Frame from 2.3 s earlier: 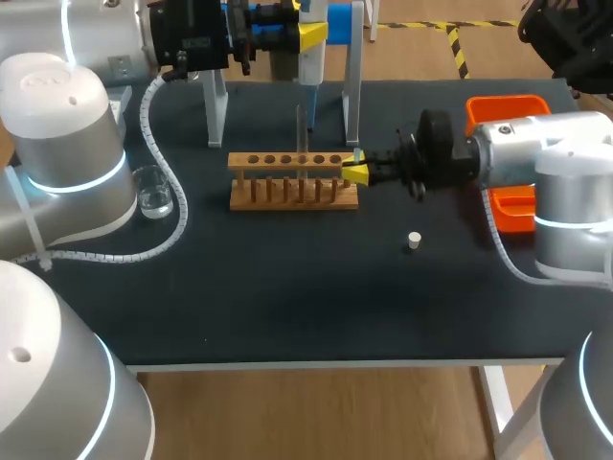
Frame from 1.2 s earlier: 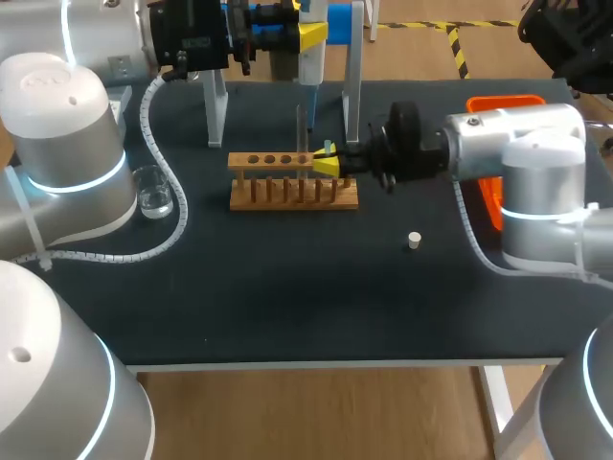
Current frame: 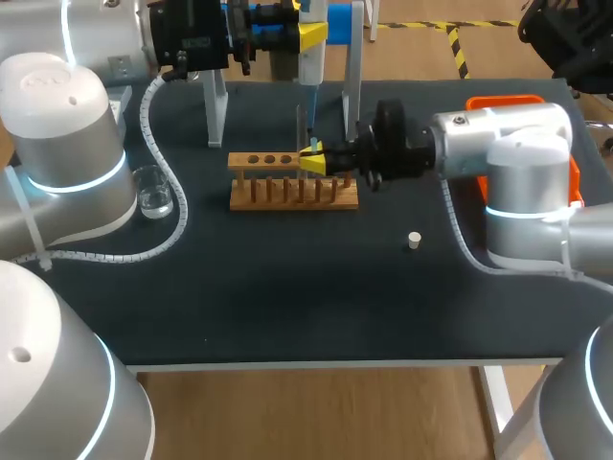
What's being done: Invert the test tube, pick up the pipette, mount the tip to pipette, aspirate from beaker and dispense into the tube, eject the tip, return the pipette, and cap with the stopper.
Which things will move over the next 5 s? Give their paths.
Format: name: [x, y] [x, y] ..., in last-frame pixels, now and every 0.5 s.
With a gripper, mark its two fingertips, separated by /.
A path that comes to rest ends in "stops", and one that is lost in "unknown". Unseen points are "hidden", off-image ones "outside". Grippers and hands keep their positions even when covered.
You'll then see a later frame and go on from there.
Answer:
robot's right gripper: [296, 162]/[296, 159] [292, 161]/[292, 159] [292, 160]/[292, 158] [292, 159]/[292, 157] [293, 157]/[292, 155] [292, 156]/[292, 154] [293, 155]/[292, 153] [292, 154]/[292, 152] [292, 153]/[291, 151] [291, 151]/[291, 149] [291, 149]/[291, 146]

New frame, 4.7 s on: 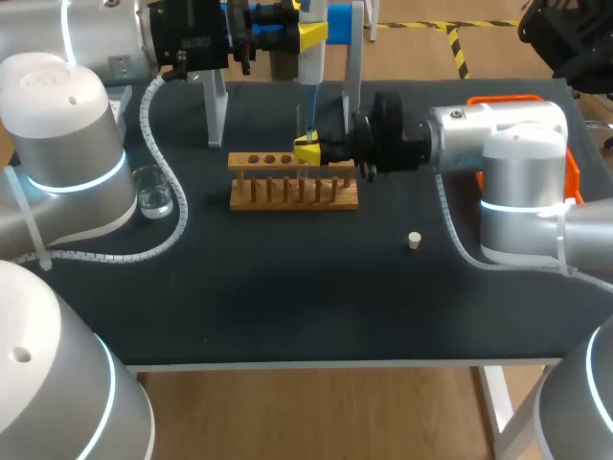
robot's right gripper: [291, 150]/[291, 148] [291, 147]/[290, 145] [291, 146]/[291, 143] [292, 144]/[292, 141] [292, 140]/[291, 137] [292, 135]/[292, 133] [296, 149]/[294, 129] [325, 180]/[319, 143] [351, 196]/[345, 157] stops

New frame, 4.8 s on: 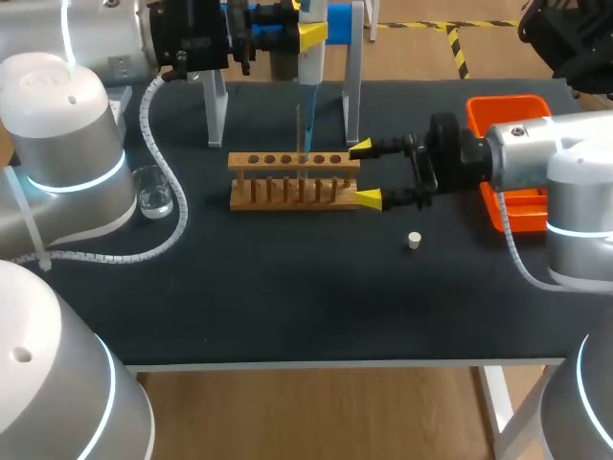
white and blue pipette: [312, 48] [303, 47] [248, 51] [194, 56] [160, 65] [143, 71] [132, 76] [127, 79] stops
blue pipette tip: [308, 140] [298, 140] [249, 142] [203, 147] [174, 154] [162, 158] [154, 161] [149, 164] stops
robot's left gripper: [324, 14]/[327, 25] [314, 14]/[317, 25] [258, 15]/[262, 27] [199, 27]/[203, 39] [159, 37]/[163, 47] [142, 45]/[146, 55] [133, 49]/[137, 59] [128, 53]/[132, 62] stops

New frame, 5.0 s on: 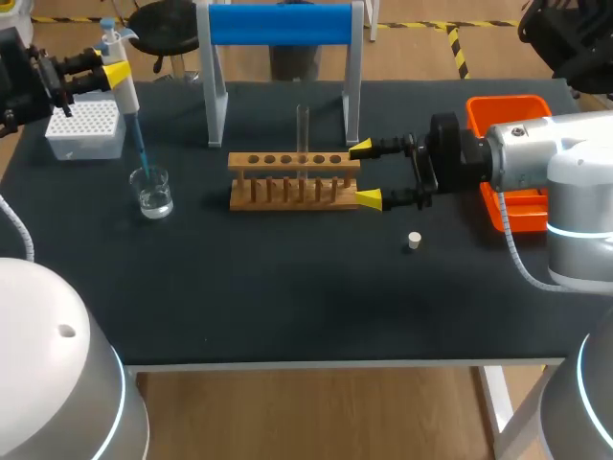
robot's right gripper: [352, 196]/[346, 157] [332, 201]/[328, 163] [273, 205]/[272, 167] [230, 205]/[236, 166] [204, 212]/[216, 173] [192, 207]/[209, 169] [186, 208]/[205, 170] [184, 220]/[203, 183] [181, 224]/[201, 186] stops

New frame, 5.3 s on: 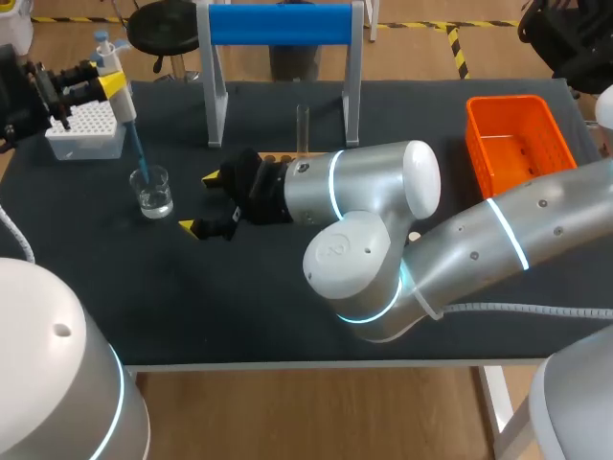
white and blue pipette: [119, 88] [116, 98] [119, 99] [123, 103] [125, 108] [125, 111] [125, 112] stops
blue pipette tip: [145, 171] [143, 176] [145, 177] [147, 178] [148, 181] stops
robot's left gripper: [118, 64]/[123, 73] [114, 75]/[119, 83] [119, 76]/[124, 84] [124, 79]/[128, 88] [125, 85]/[129, 93] [125, 87]/[129, 96] [126, 90]/[130, 99] stops

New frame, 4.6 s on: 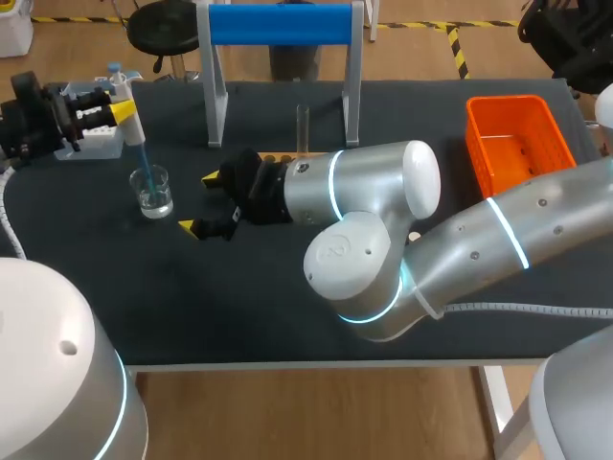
robot's right gripper: [180, 225]/[200, 186] [179, 223]/[199, 184] [176, 199]/[194, 158] [175, 143]/[191, 99] [180, 108]/[186, 68] [163, 74]/[162, 68] [142, 62]/[142, 62] [119, 57]/[119, 56] [112, 57]/[112, 57] [104, 62]/[104, 62] [102, 61]/[102, 61]

